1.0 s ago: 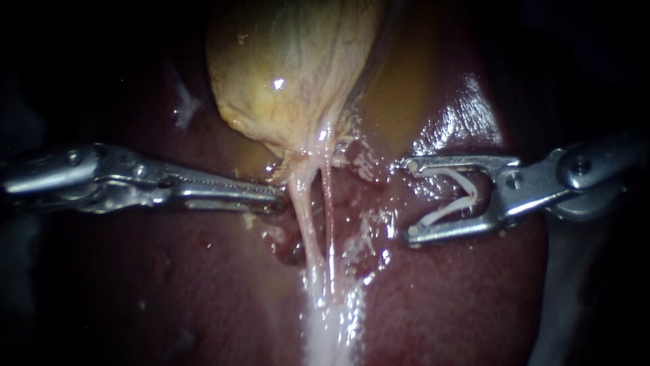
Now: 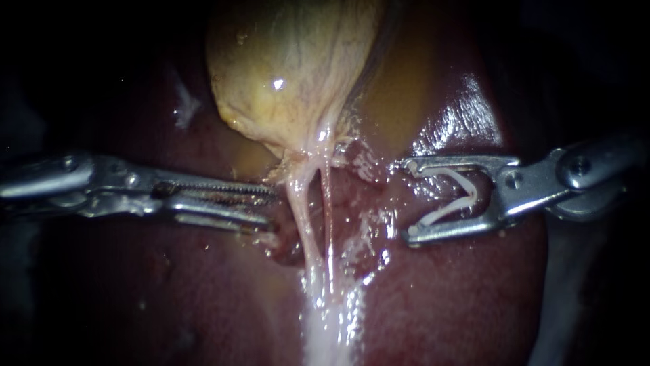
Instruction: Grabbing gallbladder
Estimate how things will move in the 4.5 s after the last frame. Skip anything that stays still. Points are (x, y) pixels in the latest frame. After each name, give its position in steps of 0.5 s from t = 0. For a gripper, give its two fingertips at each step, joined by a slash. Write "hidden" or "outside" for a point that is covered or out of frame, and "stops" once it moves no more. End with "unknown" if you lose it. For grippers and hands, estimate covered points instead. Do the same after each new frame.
left gripper: (281, 192)/(272, 226) (273, 192)/(267, 240) (264, 178)/(260, 223) (282, 159)/(282, 203) (296, 144)/(300, 185) (301, 149)/(302, 174) (305, 155)/(304, 164) (283, 156)/(282, 165) (266, 144)/(264, 153) (262, 143)/(260, 153)

